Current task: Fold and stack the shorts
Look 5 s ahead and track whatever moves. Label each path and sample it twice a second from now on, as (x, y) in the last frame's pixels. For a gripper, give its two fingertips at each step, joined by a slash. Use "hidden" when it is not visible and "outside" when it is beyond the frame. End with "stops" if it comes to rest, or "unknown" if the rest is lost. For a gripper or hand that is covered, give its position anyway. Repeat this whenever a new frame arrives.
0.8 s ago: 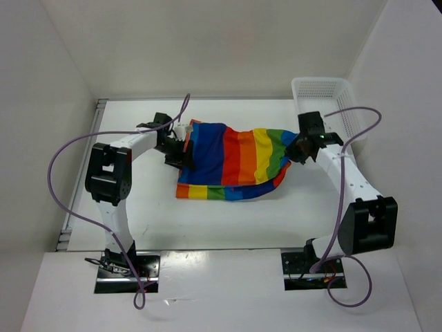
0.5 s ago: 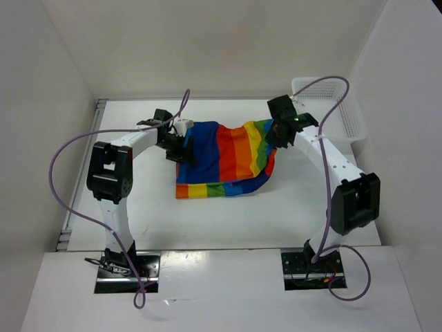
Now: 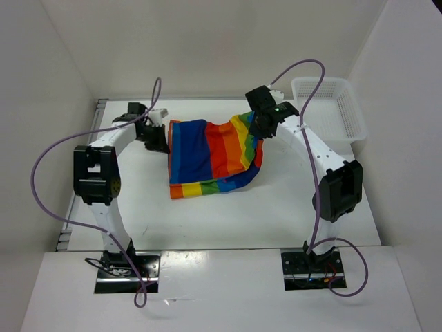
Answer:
rainbow striped shorts: (213, 156) (213, 156) (211, 156) (205, 159) (204, 161) (203, 161) (203, 161) (203, 161) (201, 161) stops
robot's left gripper: (170, 152)/(171, 152) (170, 161)/(170, 161) (172, 161)/(172, 161) stops
robot's right gripper: (257, 134)/(257, 134) (258, 134)/(258, 134) (245, 129)/(245, 129) (209, 136)/(209, 136) (186, 151)/(198, 148) (184, 143)/(184, 143) (189, 155)/(204, 153) (199, 145)/(199, 145) (188, 147)/(188, 147) (177, 151)/(177, 151) (168, 147)/(185, 146)

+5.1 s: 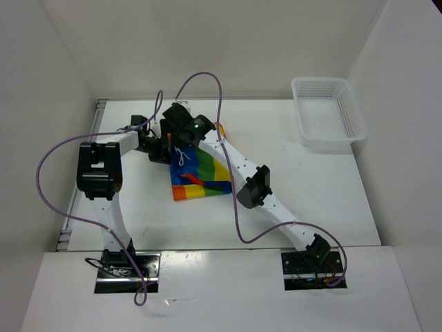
robot's left gripper: (174, 163)/(174, 163) (158, 139)/(158, 139) (199, 141)/(199, 141) (189, 148)/(189, 148) (188, 154)/(188, 154) (187, 154)/(187, 154) (184, 156)/(184, 156) (183, 157)/(183, 157) (179, 154)/(179, 154) (165, 129)/(179, 132) (151, 124)/(168, 128)
robot's right gripper: (166, 146)/(187, 144) (186, 122)/(186, 122) (210, 126)/(210, 126) (223, 158)/(223, 158) (215, 188)/(215, 188) (217, 177)/(217, 177) (209, 173)/(209, 173) (197, 135)/(197, 135) (197, 134)/(207, 135) (222, 104)/(244, 106) (299, 139)/(322, 149)

